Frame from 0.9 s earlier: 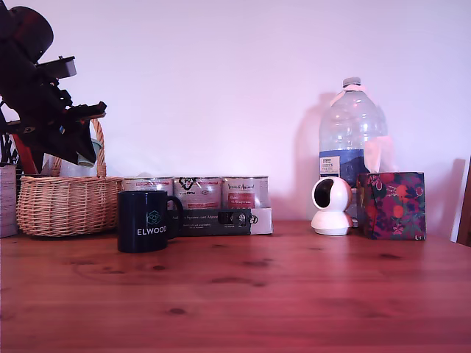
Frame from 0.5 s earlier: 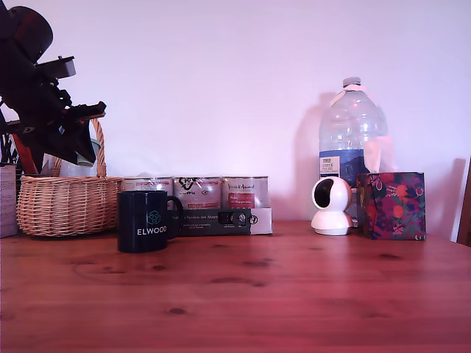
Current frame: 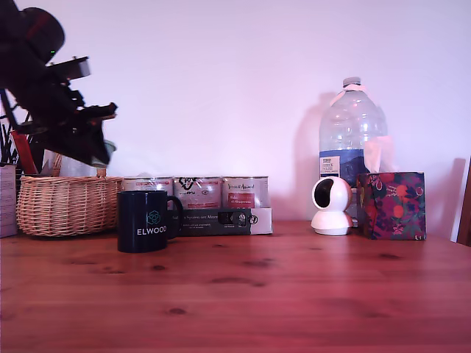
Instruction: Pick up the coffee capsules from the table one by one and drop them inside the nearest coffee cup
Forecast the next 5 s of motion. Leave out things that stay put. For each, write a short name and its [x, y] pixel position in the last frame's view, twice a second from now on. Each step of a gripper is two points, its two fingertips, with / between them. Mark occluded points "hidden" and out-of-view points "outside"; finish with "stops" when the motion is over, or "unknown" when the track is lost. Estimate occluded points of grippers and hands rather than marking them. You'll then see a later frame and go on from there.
pale green coffee capsule: [102, 154] [136, 160] [136, 164] [136, 169] [136, 174] [136, 177] hidden hidden hidden hidden hidden
gripper: [97, 164]/[108, 162] [126, 170]/[137, 168] [125, 149]/[136, 147] [128, 181]/[140, 179] [128, 184]/[139, 183] [130, 184]/[141, 183] [124, 183]/[152, 180] [120, 170]/[143, 167] [122, 81]/[124, 81] [86, 94]/[86, 94] [25, 151]/[25, 151]

